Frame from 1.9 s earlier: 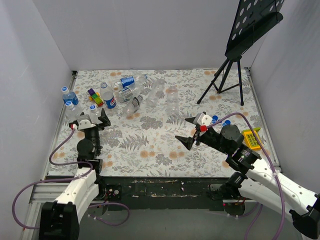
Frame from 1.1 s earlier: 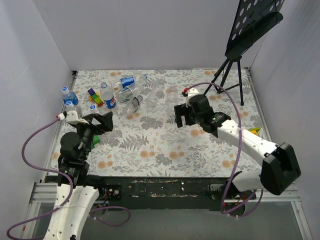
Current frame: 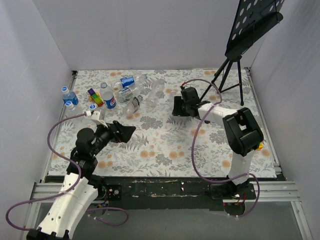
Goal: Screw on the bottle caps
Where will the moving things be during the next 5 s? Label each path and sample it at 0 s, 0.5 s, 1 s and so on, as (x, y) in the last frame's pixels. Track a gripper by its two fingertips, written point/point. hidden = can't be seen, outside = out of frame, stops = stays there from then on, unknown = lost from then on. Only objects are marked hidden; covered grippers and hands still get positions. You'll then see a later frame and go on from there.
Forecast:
clear plastic bottle: (173, 101) (174, 110) (176, 114) (177, 116) (177, 117) (176, 120) (150, 121) (149, 127) stops
robot's left gripper: (122, 125)/(135, 127) (142, 119)/(152, 117) (162, 113)/(173, 112) (167, 111)/(180, 111) (171, 108)/(180, 108) (171, 109)/(178, 110) (150, 104)/(159, 109) (154, 119)/(159, 130) stops
robot's right gripper: (174, 113)/(183, 113) (174, 125)/(182, 123) (174, 131)/(181, 127) (174, 133)/(180, 129) (173, 134)/(179, 130) (173, 136)/(179, 131) (174, 132)/(187, 128) (181, 131)/(194, 130) (214, 122)/(228, 127) (219, 125)/(228, 128) (221, 126)/(229, 128)

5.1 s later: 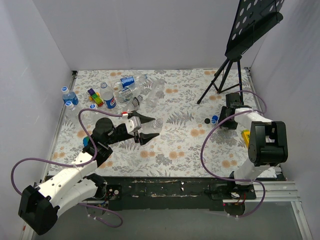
clear plastic bottle: (149, 129) (145, 127) (143, 126) (143, 125) (143, 124) (142, 123) (142, 122) (146, 128) (149, 133) (151, 135) (151, 138)
blue bottle cap: hidden hidden hidden hidden hidden hidden hidden hidden (171, 126) (168, 130) (165, 133)
robot's left gripper: (155, 120)/(159, 133) (152, 118)/(157, 130) (143, 113)/(151, 125) (150, 117)/(156, 129) (144, 112)/(152, 122) (143, 111)/(152, 122) (144, 112)/(152, 122) (150, 119)/(155, 131) (156, 128)/(158, 141) (157, 131)/(159, 144) (158, 132)/(159, 145)
robot's right gripper: (222, 126)/(229, 128) (221, 128)/(225, 129) (189, 137)/(194, 136) (181, 148)/(188, 145) (178, 144)/(186, 141) (180, 145)/(186, 142) (180, 145)/(185, 143) (176, 133)/(181, 130) (171, 128)/(173, 122) (163, 137)/(164, 131) (163, 136)/(164, 130)

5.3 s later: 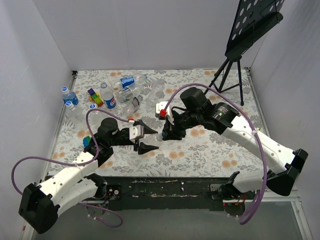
clear plastic bottle: (150, 140) (150, 144) (148, 135) (144, 132) (147, 129) (151, 131) (153, 136) (155, 141) (155, 142) (150, 136) (146, 131)
blue bottle cap: (163, 134) (163, 138) hidden hidden (158, 119) (161, 122) (163, 126) (166, 129) (166, 130) hidden hidden
robot's left gripper: (158, 134)/(159, 147) (159, 138)/(159, 151) (152, 129)/(156, 141) (146, 124)/(152, 134) (148, 118)/(155, 129) (160, 129)/(163, 140) (162, 132)/(164, 143) (163, 132)/(164, 143) (162, 132)/(164, 143) (150, 127)/(156, 137) (144, 121)/(152, 131)
robot's right gripper: (162, 139)/(162, 133) (162, 143)/(161, 137) (155, 132)/(157, 128) (151, 127)/(155, 124) (152, 126)/(162, 119) (165, 125)/(169, 112) (167, 135)/(166, 124) (166, 135)/(165, 126) (165, 134)/(164, 128) (156, 129)/(159, 126) (152, 123)/(156, 121)

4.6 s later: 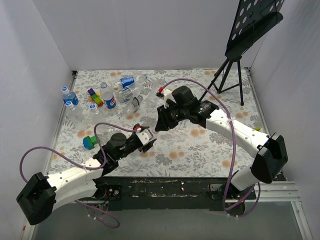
clear plastic bottle: (149, 136) (146, 130) (151, 128) (153, 139) (154, 142) (152, 131) (152, 136) (155, 142) (155, 139) (154, 132) (153, 125)
blue bottle cap: hidden hidden (161, 120) (164, 127) (164, 129) (161, 123) hidden (166, 131) hidden hidden hidden
robot's left gripper: (149, 127)/(156, 137) (144, 120)/(152, 130) (155, 121)/(159, 132) (162, 131)/(162, 142) (162, 132)/(162, 143) (155, 124)/(161, 135) (152, 120)/(159, 131) (162, 130)/(163, 141) (163, 135)/(163, 146) (163, 135)/(163, 146) (155, 114)/(162, 124)
robot's right gripper: (156, 129)/(159, 127) (151, 124)/(158, 120) (163, 119)/(168, 108) (166, 132)/(165, 120) (164, 134)/(163, 128) (159, 127)/(161, 123) (158, 127)/(166, 120) (171, 126)/(172, 114) (167, 136)/(165, 124) (165, 135)/(164, 131) (160, 117)/(162, 114)

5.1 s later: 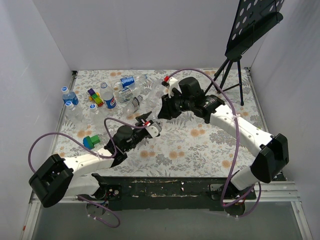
clear plastic bottle: (153, 123) (156, 119) (158, 126) (161, 134) (161, 136) (161, 136) (161, 136) (161, 134) (159, 131) (155, 127) (157, 119)
blue bottle cap: hidden (165, 111) (168, 117) (172, 124) (173, 126) (173, 126) (172, 126) (172, 125) (172, 125) hidden hidden
robot's left gripper: (152, 112)/(159, 122) (156, 110)/(163, 120) (165, 122)/(168, 132) (167, 126)/(168, 137) (168, 127)/(169, 138) (168, 128)/(169, 138) (167, 127)/(168, 138) (167, 126)/(168, 137) (167, 125)/(168, 136) (150, 118)/(157, 127) (154, 109)/(162, 119)
robot's right gripper: (158, 116)/(161, 114) (165, 107)/(174, 100) (174, 126)/(174, 113) (175, 129)/(174, 119) (175, 129)/(173, 121) (174, 129)/(173, 124) (173, 130)/(172, 123) (172, 130)/(171, 121) (171, 127)/(170, 122) (158, 120)/(160, 118) (162, 110)/(167, 106)

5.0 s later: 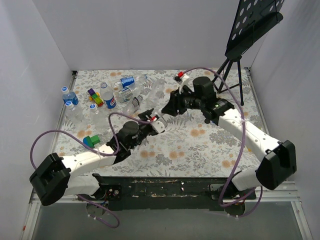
clear plastic bottle: (157, 119) (162, 128) (163, 139) (162, 137) (158, 127) (160, 122) (160, 127) (160, 125) (159, 123) (160, 126) (161, 129)
blue bottle cap: hidden (173, 122) (175, 128) (173, 126) (166, 118) (169, 112) (169, 117) (168, 116) (167, 115) (169, 118) (170, 121)
robot's left gripper: (154, 110)/(161, 119) (168, 123)/(170, 134) (170, 129)/(170, 140) (169, 125)/(170, 137) (154, 117)/(161, 126) (159, 109)/(168, 126) (165, 119)/(169, 134) (166, 121)/(168, 129) (158, 115)/(164, 123) (166, 122)/(169, 131) (169, 126)/(171, 136)
robot's right gripper: (162, 110)/(167, 106) (173, 123)/(175, 111) (175, 134)/(174, 123) (173, 129)/(173, 123) (164, 120)/(167, 117) (170, 113)/(172, 110) (169, 120)/(170, 116) (169, 119)/(170, 116) (168, 116)/(169, 115) (171, 123)/(173, 112) (168, 125)/(168, 119)

